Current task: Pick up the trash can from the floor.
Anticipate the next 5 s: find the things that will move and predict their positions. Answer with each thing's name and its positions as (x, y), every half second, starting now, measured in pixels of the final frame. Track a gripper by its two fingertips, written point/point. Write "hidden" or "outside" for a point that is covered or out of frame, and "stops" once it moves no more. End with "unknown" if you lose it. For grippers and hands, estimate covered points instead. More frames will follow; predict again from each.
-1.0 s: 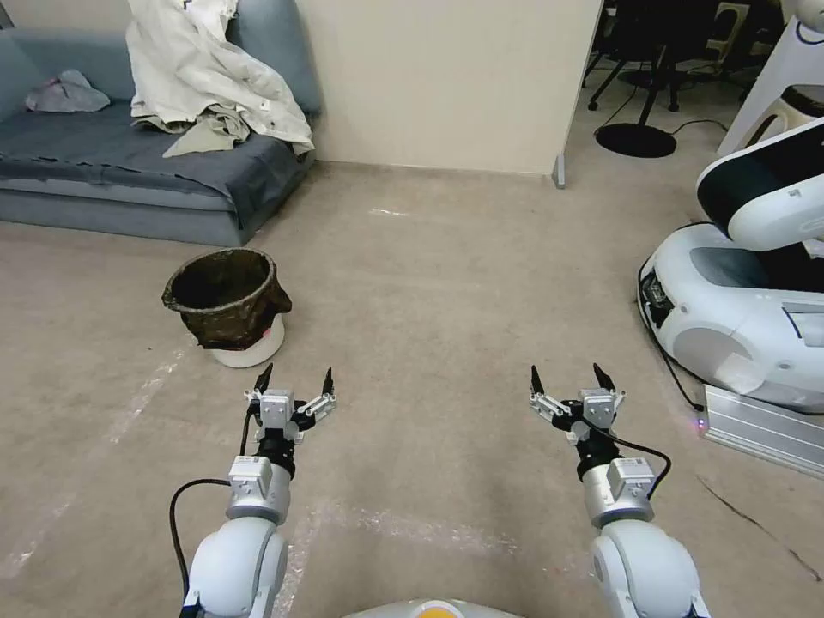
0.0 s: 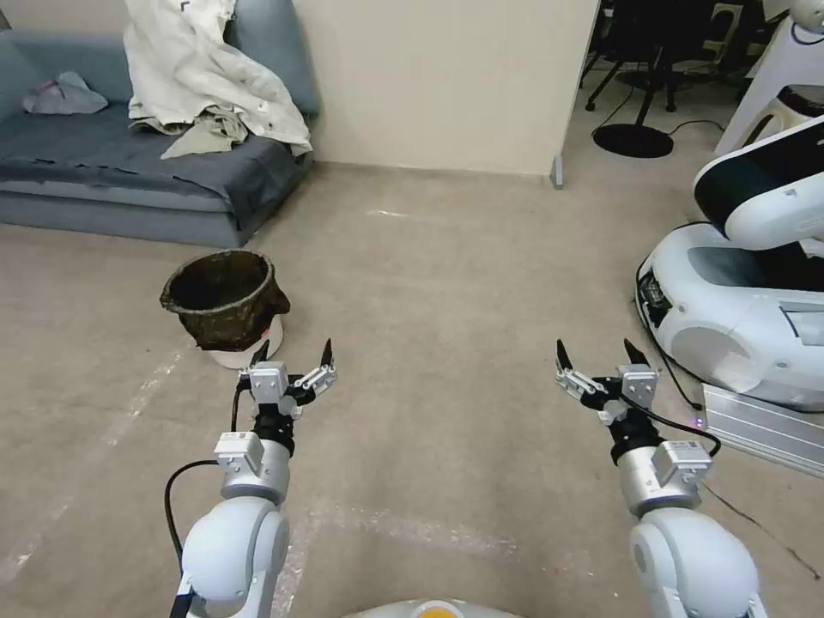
white trash can with dark liner: (228, 308) (249, 302) (270, 296) (301, 287) (382, 276) (389, 277) (385, 309) (382, 341) (379, 373) stops
robot's left gripper: (270, 338)/(331, 335) (250, 332)/(314, 327) (248, 341)/(312, 336) (241, 345)/(306, 339) (233, 346)/(299, 338) (231, 346)/(297, 338) (227, 346)/(295, 337) (230, 345)/(296, 336) (230, 341)/(295, 331) (271, 365)/(323, 349) (298, 374)/(343, 359)
robot's right gripper: (628, 339)/(563, 339) (646, 328)/(579, 329) (645, 330)/(579, 330) (639, 329)/(575, 329) (636, 325)/(572, 326) (628, 327)/(565, 331) (623, 326)/(561, 332) (620, 327)/(558, 332) (616, 326)/(555, 332) (605, 321)/(544, 329) (615, 323)/(553, 330)

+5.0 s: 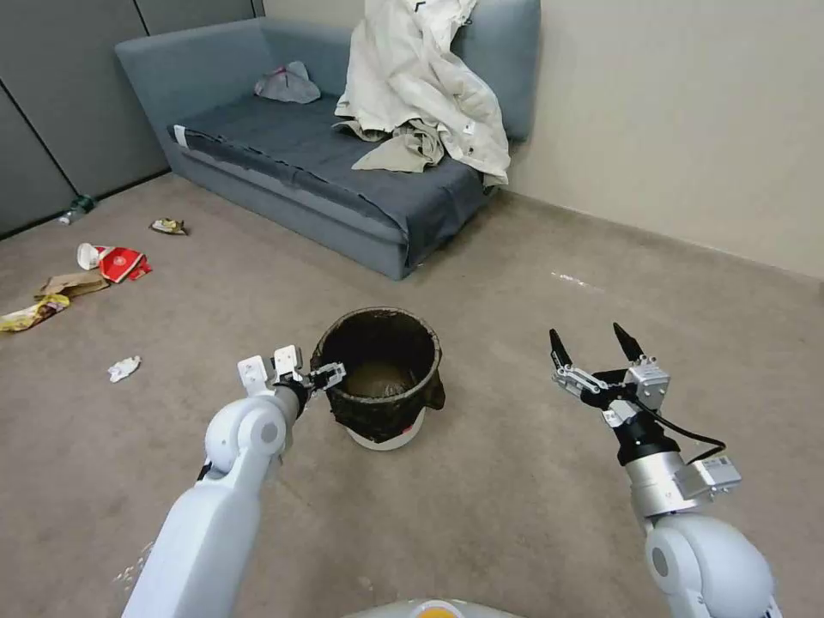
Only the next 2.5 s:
white trash can with dark liner: (379, 377) (379, 377) (376, 380) (372, 363) (364, 367) (362, 368)
robot's left gripper: (298, 374)/(343, 359) (314, 365)/(339, 354) (324, 361)/(326, 360) (315, 342)/(318, 341) (304, 349)/(306, 348) (303, 349)/(306, 348)

